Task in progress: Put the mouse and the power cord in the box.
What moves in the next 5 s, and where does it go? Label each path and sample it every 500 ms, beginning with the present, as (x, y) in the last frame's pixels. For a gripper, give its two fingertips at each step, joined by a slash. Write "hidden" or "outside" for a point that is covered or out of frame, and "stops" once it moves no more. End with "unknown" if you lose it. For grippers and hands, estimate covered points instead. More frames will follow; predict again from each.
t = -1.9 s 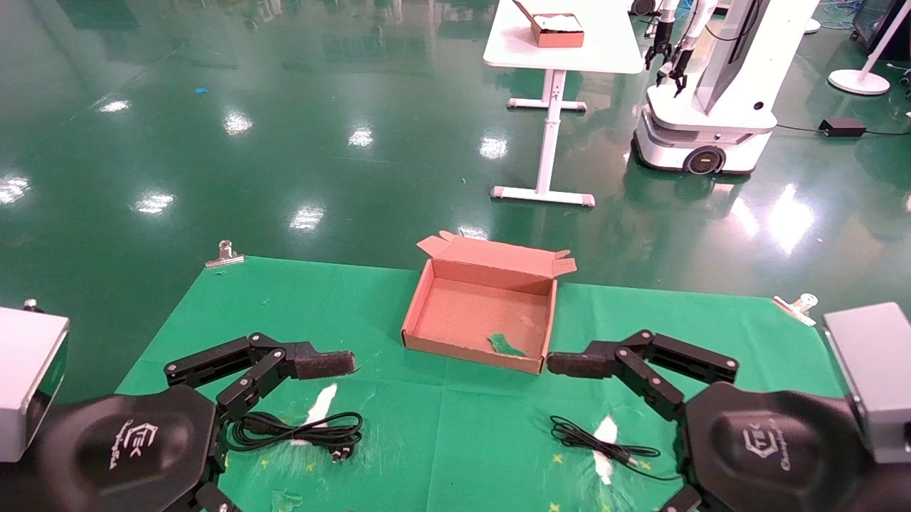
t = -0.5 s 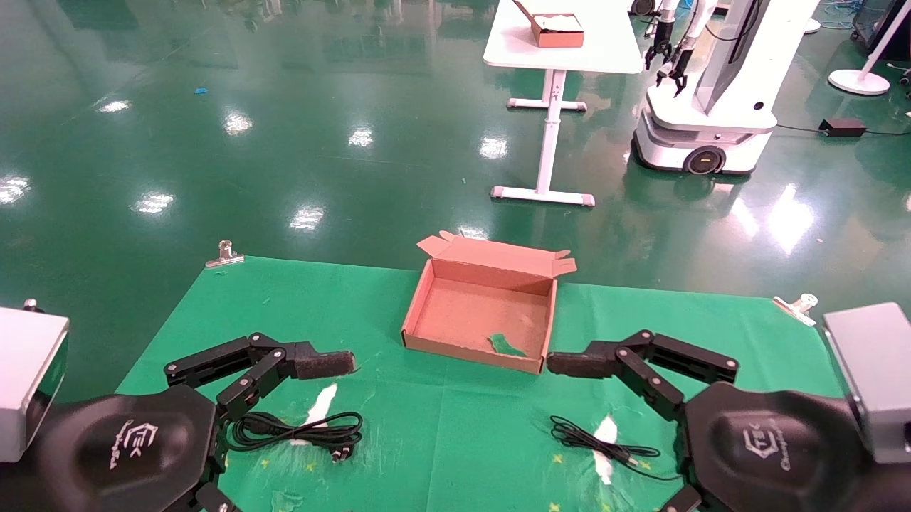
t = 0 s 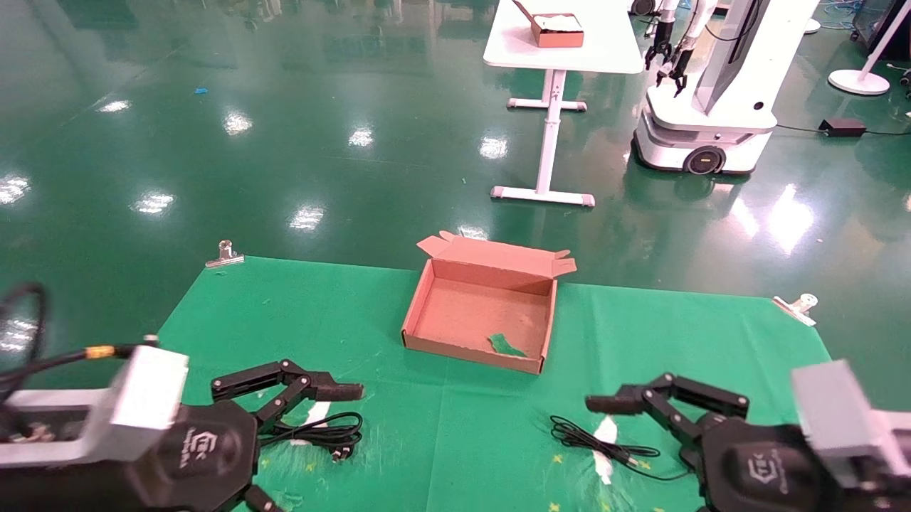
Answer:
black bundled power cord: (295, 432) (295, 432) (295, 432) (295, 432) (296, 431) (298, 427) (303, 420) (305, 418) (278, 364) (346, 189) (370, 94)
black wired mouse: (680, 457) (680, 457) (680, 457) (680, 457) (680, 457) (680, 457) (680, 454) (680, 454) (689, 420) (545, 259) (497, 306)
robot's left gripper: (358, 506)/(357, 405) (353, 479)/(353, 406) (312, 450)/(314, 393) (296, 445)/(299, 391) (291, 443)/(295, 390) (296, 438)/(298, 396) (300, 426)/(301, 408) (297, 418)/(298, 410) (286, 356)/(285, 349) (349, 196)/(345, 190) (372, 124)/(367, 118)
robot's right gripper: (592, 501)/(597, 403) (614, 467)/(624, 400) (614, 460)/(619, 403) (608, 457)/(611, 401) (605, 451)/(608, 398) (602, 445)/(604, 405) (600, 434)/(601, 416) (597, 424)/(598, 419) (602, 357)/(603, 353) (554, 220)/(556, 216) (500, 244)/(501, 241)

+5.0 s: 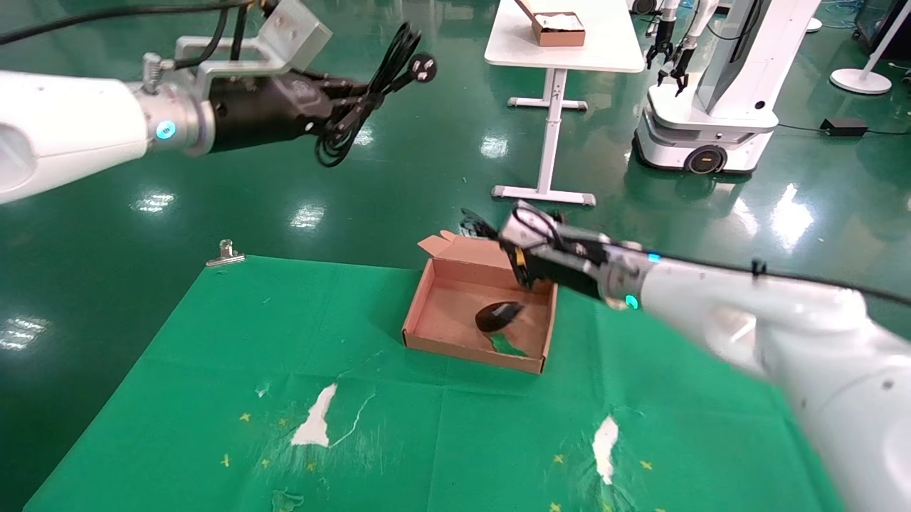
black bundled power cord: (370, 94) (383, 139) (421, 198) (501, 287) (518, 286) (484, 331) stops
black wired mouse: (497, 306) (501, 316) (506, 322) (508, 321) (508, 321) (508, 316) stops
robot's left gripper: (372, 124)/(367, 118) (378, 161)/(373, 155) (421, 203)/(418, 196) (483, 278)/(482, 271) (508, 284)/(509, 277) (507, 288)/(507, 273) (504, 328)/(498, 291) (489, 361)/(470, 304) (448, 391)/(426, 317) (375, 464)/(365, 357) outside/(338, 387)
robot's right gripper: (500, 244)/(501, 241) (497, 280)/(498, 277) (519, 248)/(525, 239) (554, 182)/(571, 147) (553, 191)/(577, 135) (553, 194)/(580, 134) (553, 198)/(584, 138) (555, 217)/(590, 155) (556, 270)/(588, 199) (554, 394)/(572, 297) outside/(561, 385)

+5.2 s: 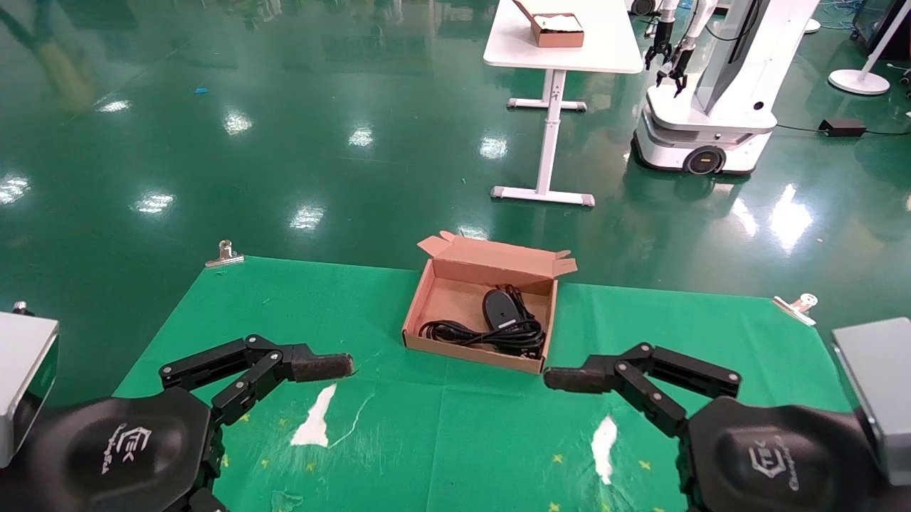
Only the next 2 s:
robot's right gripper: outside/(561, 382) (556, 495)/(563, 371) stops

